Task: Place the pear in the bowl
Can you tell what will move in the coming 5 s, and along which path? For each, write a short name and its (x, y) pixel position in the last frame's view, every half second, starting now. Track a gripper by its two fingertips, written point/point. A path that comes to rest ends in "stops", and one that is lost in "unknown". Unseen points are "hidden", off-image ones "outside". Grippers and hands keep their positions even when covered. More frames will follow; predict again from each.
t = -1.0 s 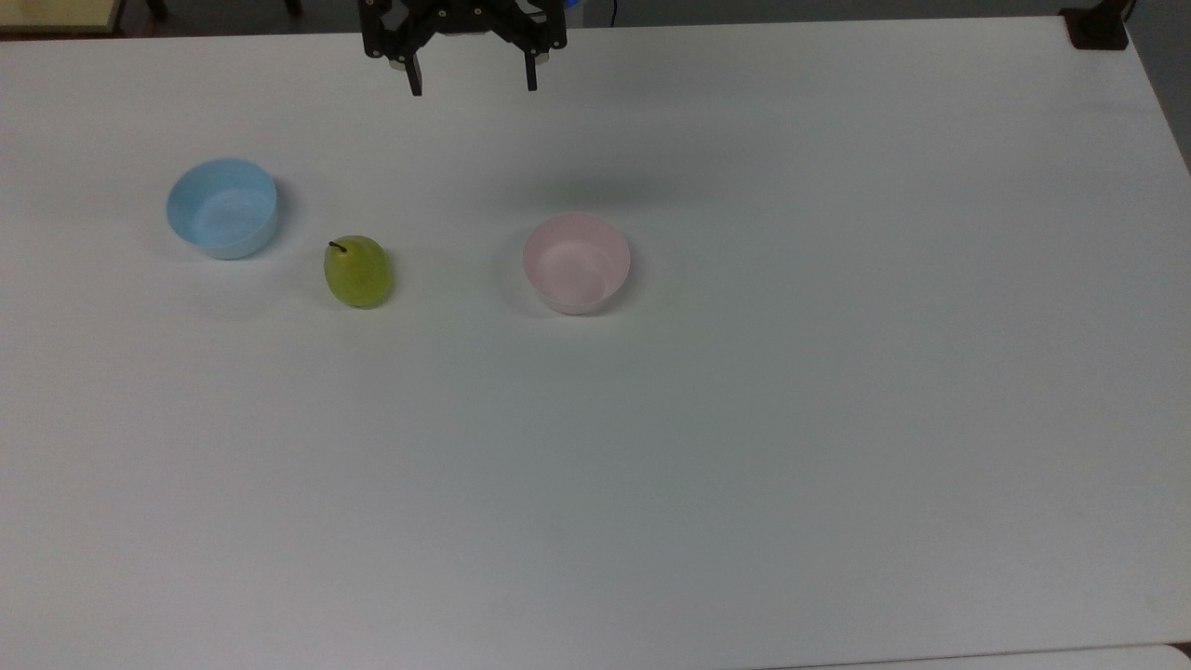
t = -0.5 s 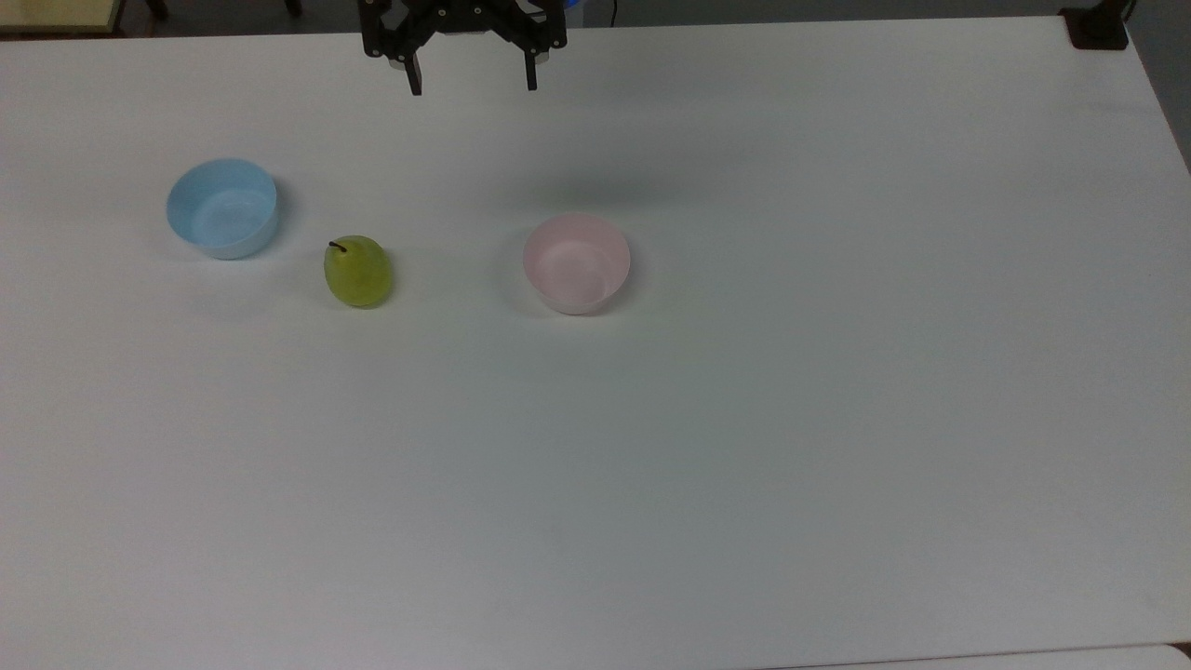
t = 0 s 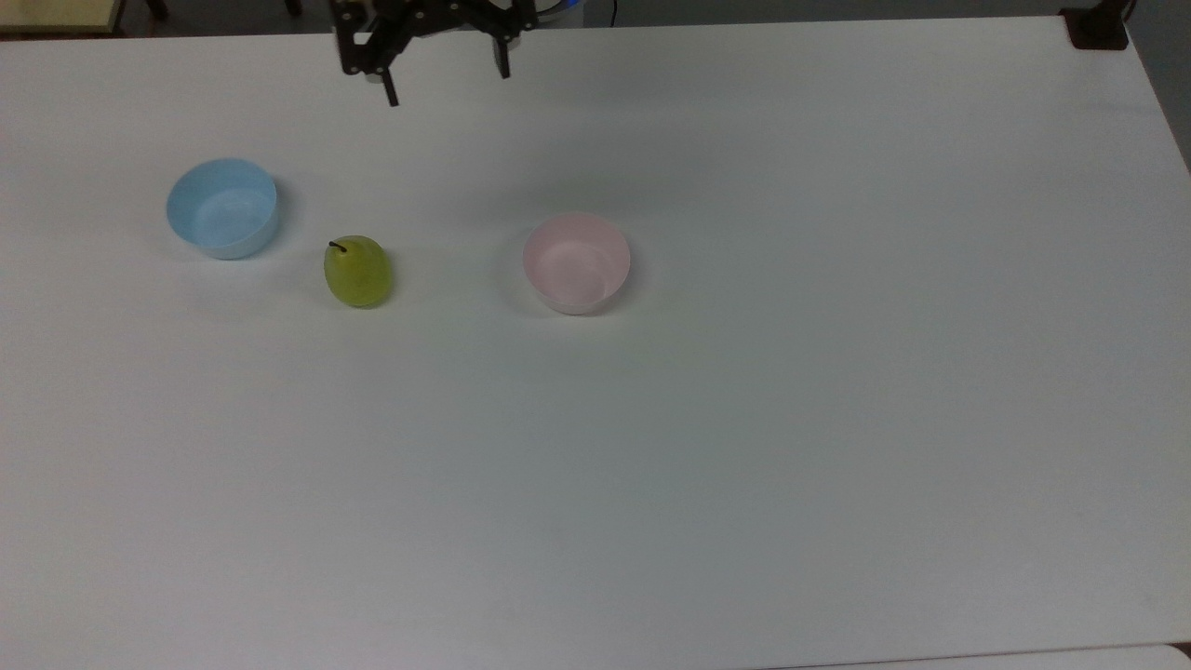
green pear: (357, 272) (357, 272) (357, 272) (357, 272) (361, 274) (358, 264) (360, 203) (409, 144) (520, 167) (565, 222) (578, 255)
gripper: (396, 97)/(499, 77) (300, 129)/(398, 115) (291, 219)/(379, 215) (317, 270)/(399, 270) (326, 280)/(398, 279) (329, 283)/(387, 283) (325, 215)/(393, 218) (368, 135)/(442, 137) (488, 174)/(554, 173) (541, 238)/(600, 236) (554, 274)/(609, 272)

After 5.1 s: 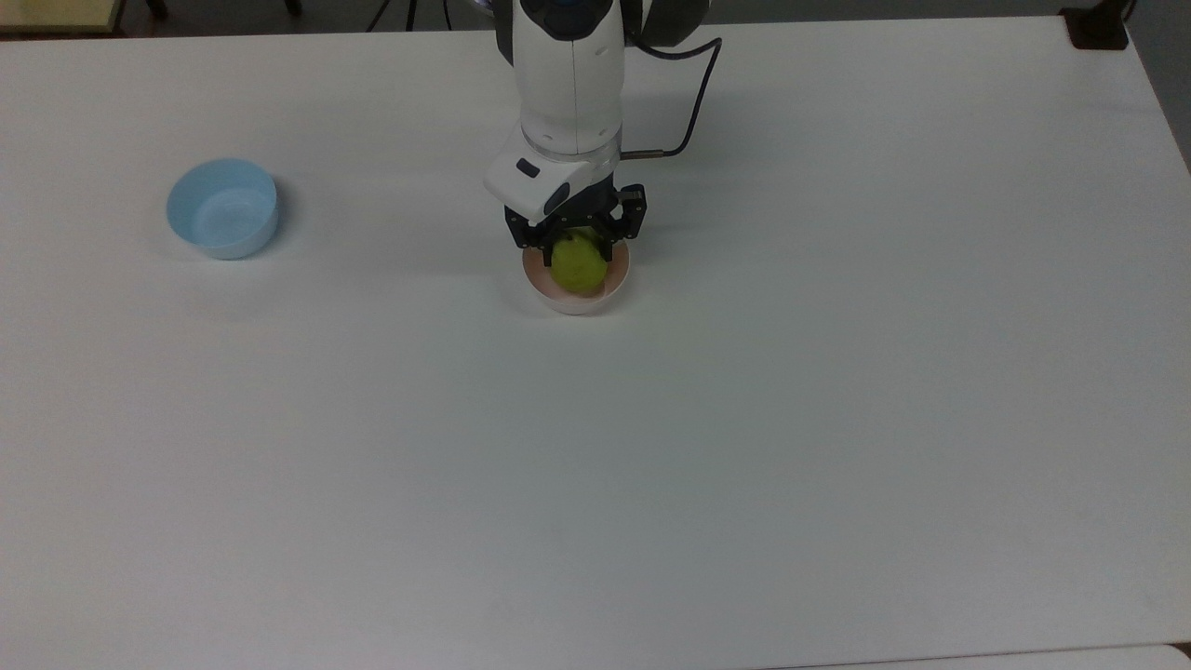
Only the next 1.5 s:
gripper: (555, 275)/(610, 273) (544, 274)/(624, 271) (522, 215)/(615, 215) (442, 67)/(547, 71)

